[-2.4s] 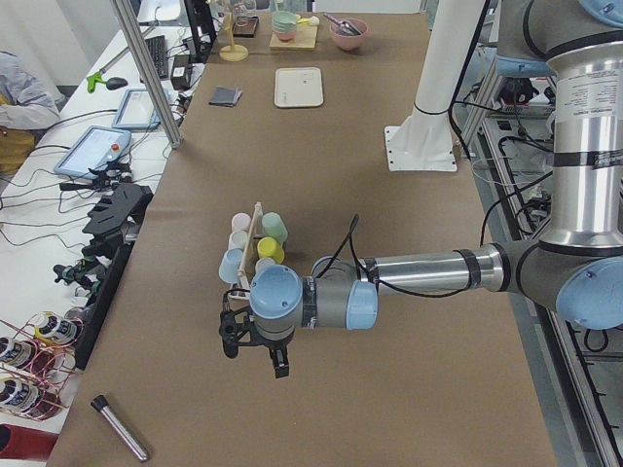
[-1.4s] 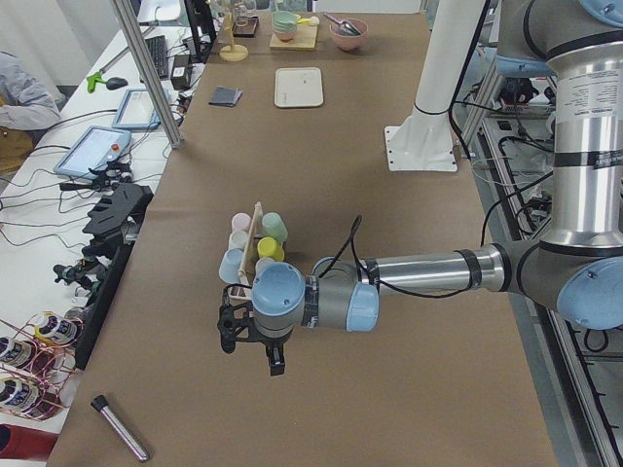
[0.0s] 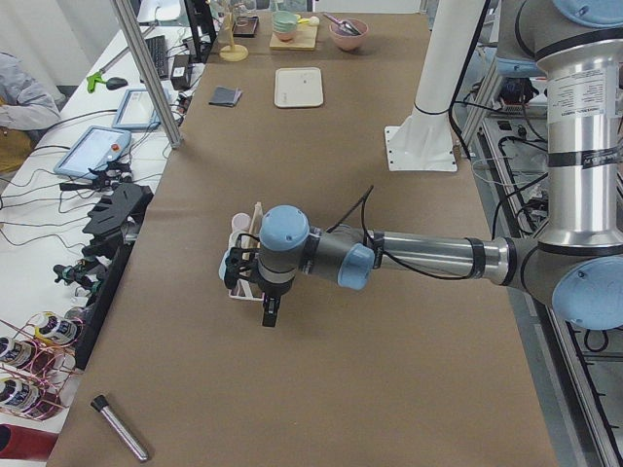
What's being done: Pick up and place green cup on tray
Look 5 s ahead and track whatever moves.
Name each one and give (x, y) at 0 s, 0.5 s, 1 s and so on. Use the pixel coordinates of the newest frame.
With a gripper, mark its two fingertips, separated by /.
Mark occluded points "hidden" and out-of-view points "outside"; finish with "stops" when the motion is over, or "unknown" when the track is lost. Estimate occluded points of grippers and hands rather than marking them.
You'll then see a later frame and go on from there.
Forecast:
robot's left gripper: (269, 325)/(274, 291) (279, 284)/(288, 259) (302, 257)/(312, 238) (311, 241)/(331, 235) (272, 220)/(300, 228) (264, 203)/(290, 219) (272, 201)/(295, 218) (276, 207)/(296, 223) (279, 210)/(296, 227) (278, 205)/(292, 222) (275, 208)/(290, 225)
robot's right gripper: (318, 1)/outside outside (316, 5)/outside (314, 27)/(314, 20) (302, 50)/(302, 43) (300, 62)/(300, 54) (302, 69)/(302, 61) (303, 72)/(303, 67) (304, 72)/(304, 68) (304, 70)/(304, 70) (299, 64)/(299, 63)

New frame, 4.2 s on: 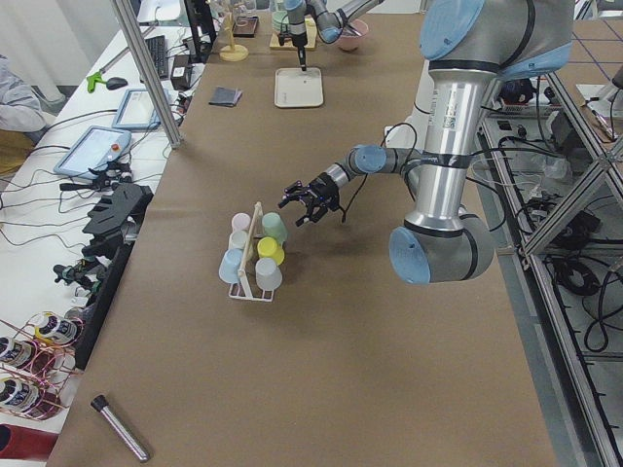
cream rectangular tray: (299, 88) (294, 83) (288, 78) (281, 71) (276, 83) (271, 105) (271, 121) (275, 129) (279, 136) (283, 142) (284, 143)
robot's left gripper: (279, 208)/(295, 225) (276, 205)/(290, 222) (275, 210)/(290, 228) (275, 215)/(289, 232) (272, 214)/(285, 232) (270, 213)/(282, 230) (269, 214)/(279, 231) (268, 214)/(278, 231) (267, 214)/(277, 232) (267, 216)/(276, 232) (265, 217)/(273, 230)
robot's right gripper: (304, 71)/(304, 69) (303, 69)/(303, 69) (296, 60)/(296, 59) (287, 50)/(287, 50) (271, 58)/(271, 58) (273, 85)/(273, 84) (284, 108)/(284, 108) (290, 115)/(290, 115) (292, 118)/(292, 117) stops

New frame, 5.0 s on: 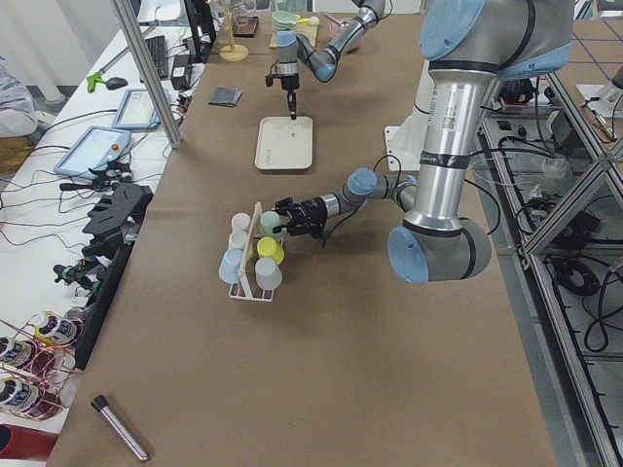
pale green cup: (272, 226) (271, 217) (270, 208) (272, 201) (283, 201) (297, 192) (308, 175) (304, 159) (298, 143) (291, 127) (285, 127)
robot's left gripper: (265, 216)/(273, 230) (264, 208)/(272, 222) (262, 198)/(270, 212) (263, 188)/(274, 203) (278, 194)/(291, 212) (296, 196)/(305, 204) (310, 186)/(315, 182) (307, 165)/(312, 158) (300, 146)/(306, 137) (293, 135)/(299, 126) (283, 139)/(289, 129)
robot's right gripper: (293, 120)/(293, 119) (294, 121)/(294, 121) (294, 122)/(294, 121) (294, 123)/(295, 121) (289, 118)/(291, 113) (274, 99)/(278, 95) (265, 70)/(269, 65) (270, 52)/(273, 44) (289, 34)/(290, 24) (311, 15)/(309, 5) (317, 5)/outside

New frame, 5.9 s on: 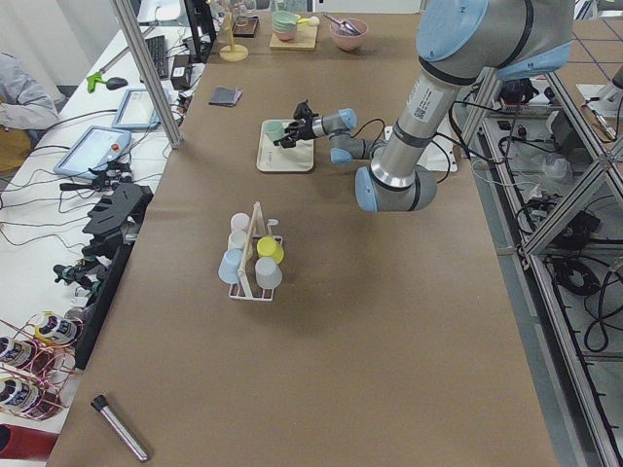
pale green cup: (274, 133) (277, 134) (280, 135) (282, 135) (285, 136) stops
robot's left gripper: (275, 143)/(279, 134) (279, 147)/(282, 138) (281, 144)/(285, 135) (284, 145)/(287, 136) (286, 146)/(290, 135) (289, 146)/(294, 133) (296, 144)/(301, 131) (299, 135)/(305, 121) (295, 125)/(304, 112) (259, 143)/(270, 129) (234, 189)/(246, 171)
robot's right gripper: (321, 3)/outside (318, 3)/outside (306, 11)/(309, 3) (309, 12)/(313, 5) (313, 12)/(316, 4) (314, 11)/(317, 3) (314, 8)/(317, 1) (317, 6)/outside stops

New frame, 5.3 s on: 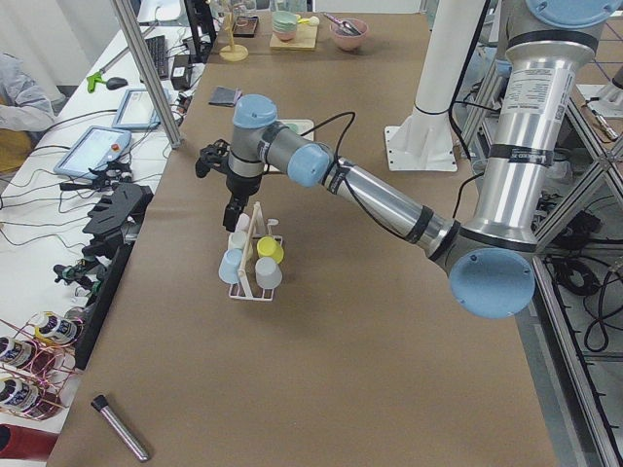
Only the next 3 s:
robot's left gripper: (231, 229)/(243, 205) (255, 290)/(262, 257) (266, 324)/(270, 286) (272, 335)/(275, 297) (277, 340)/(279, 302) stops

